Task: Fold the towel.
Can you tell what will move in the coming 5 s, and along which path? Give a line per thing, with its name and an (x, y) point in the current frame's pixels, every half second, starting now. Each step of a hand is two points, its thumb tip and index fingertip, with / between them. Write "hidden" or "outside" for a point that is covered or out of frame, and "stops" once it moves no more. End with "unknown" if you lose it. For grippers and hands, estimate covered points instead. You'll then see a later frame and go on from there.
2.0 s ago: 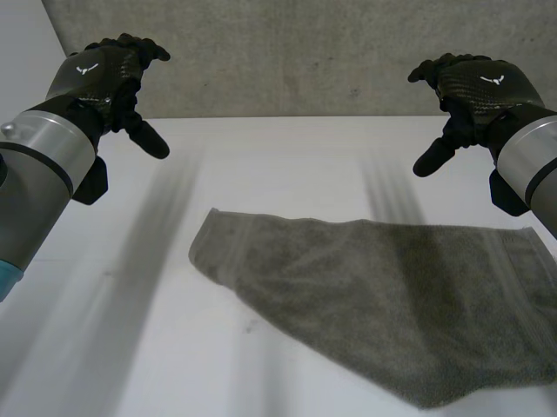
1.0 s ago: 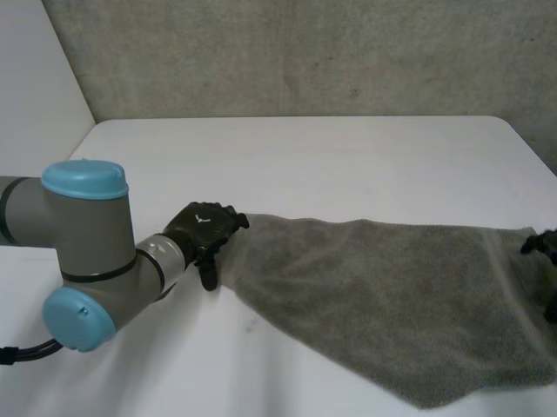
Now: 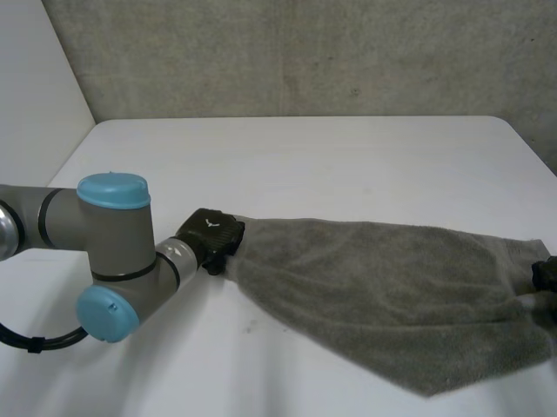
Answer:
grey towel: (399, 291) (326, 111) (318, 230) (312, 265) (312, 265) (312, 265) (312, 265) (312, 265) (312, 265) (311, 263) (306, 254)
left hand: (218, 269)/(235, 250) (167, 63)/(177, 43) (170, 233)/(181, 215) (153, 288)/(181, 246) (153, 239)/(181, 184) (149, 249)/(173, 196) (149, 252)/(174, 198) (153, 259)/(177, 209) (160, 265)/(181, 226) (166, 251)/(179, 233) (163, 200)/(177, 182)
right hand: (554, 311)/(538, 288) (550, 109)/(544, 87) (446, 265)/(422, 240) (483, 328)/(433, 271) (450, 261)/(429, 211) (447, 265)/(434, 231) (460, 250)/(450, 232) (463, 230)/(454, 216) (459, 215)/(451, 197) (456, 229)/(444, 205) (438, 241)/(415, 201)

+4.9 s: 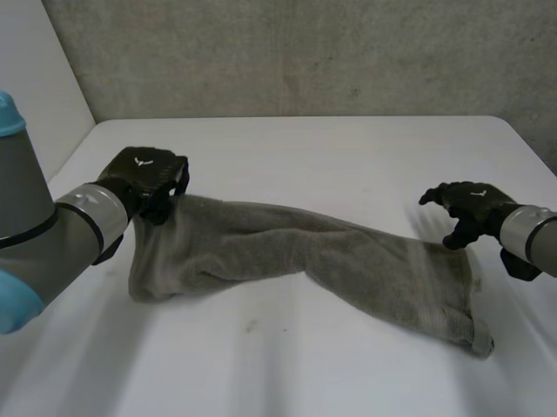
grey towel: (306, 257) (306, 241) (274, 140) (281, 158) (299, 204) (301, 212) (303, 236) (302, 241) (295, 220) (290, 207) (294, 224)
left hand: (165, 208)/(179, 191) (155, 166)/(168, 146) (122, 84)/(133, 65) (125, 150)/(136, 130) (139, 225)/(150, 205) (138, 229)/(149, 210) (136, 228)/(149, 211) (133, 226)/(146, 208) (129, 220)/(141, 199) (123, 222)/(134, 199) (114, 251)/(127, 227)
right hand: (447, 243)/(421, 202) (400, 233)/(390, 199) (421, 141)/(411, 113) (422, 194)/(410, 163) (424, 261)/(416, 236) (443, 256)/(437, 240) (457, 248)/(447, 231) (461, 244)/(450, 227) (448, 247)/(440, 230) (443, 251)/(437, 236) (469, 265)/(458, 253)

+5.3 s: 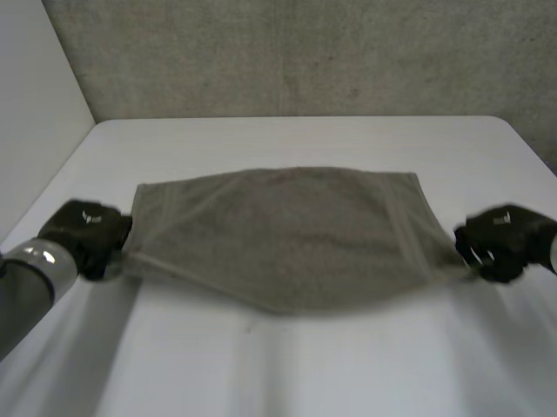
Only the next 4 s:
grey towel: (296, 235) (292, 252) (293, 229) (293, 232) (297, 235) (307, 242) (304, 251) stops
left hand: (109, 268)/(123, 244) (109, 236)/(127, 219) (145, 193)/(161, 163) (149, 200)/(173, 138) (143, 204)/(167, 125) (134, 198)/(159, 114) (173, 218)/(201, 135) (220, 217)/(239, 129) (212, 185)/(214, 84)
right hand: (484, 273)/(470, 262) (503, 252)/(475, 230) (456, 200)/(438, 163) (462, 233)/(442, 187) (428, 245)/(410, 218) (318, 211)/(295, 180) (291, 286)/(255, 239) (373, 263)/(343, 210) (379, 236)/(358, 203)

